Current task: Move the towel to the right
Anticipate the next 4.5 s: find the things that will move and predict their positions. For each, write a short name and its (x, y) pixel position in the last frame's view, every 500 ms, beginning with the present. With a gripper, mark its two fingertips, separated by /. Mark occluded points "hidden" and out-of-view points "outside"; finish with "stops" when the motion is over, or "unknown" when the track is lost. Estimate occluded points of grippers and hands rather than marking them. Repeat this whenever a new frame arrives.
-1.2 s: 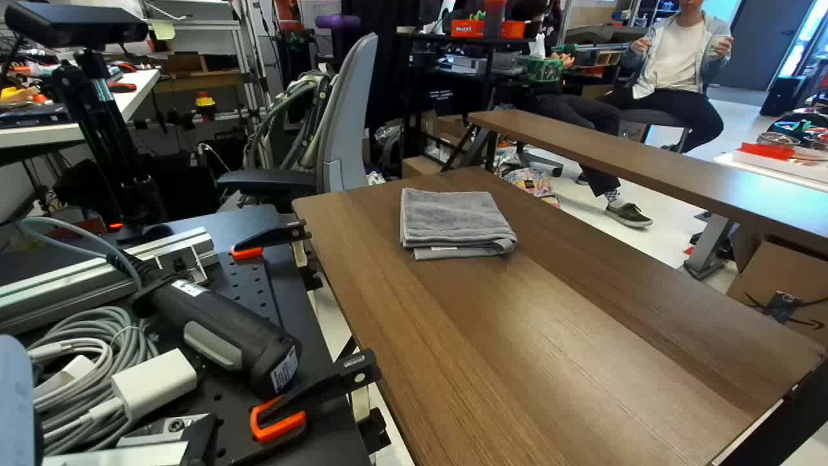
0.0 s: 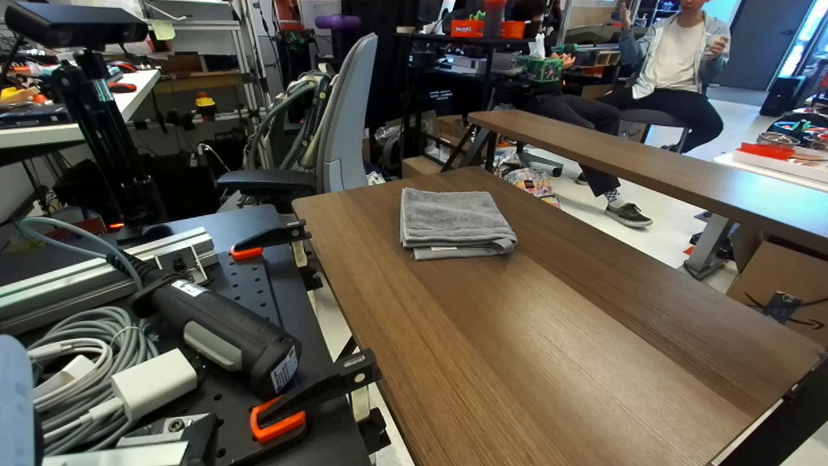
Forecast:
folded gray towel: (455, 223) (455, 223) (455, 223) (455, 223) (455, 223) (455, 223) (469, 232) (493, 252) (550, 321) (578, 357)
gripper: outside outside (365, 90)/(356, 79) (408, 174)/(400, 153) (424, 212)/(416, 190) (441, 225)/(432, 203) (454, 235)/(445, 212) (477, 258)/(470, 230) (519, 317)/(516, 275) (558, 359)/(553, 304)

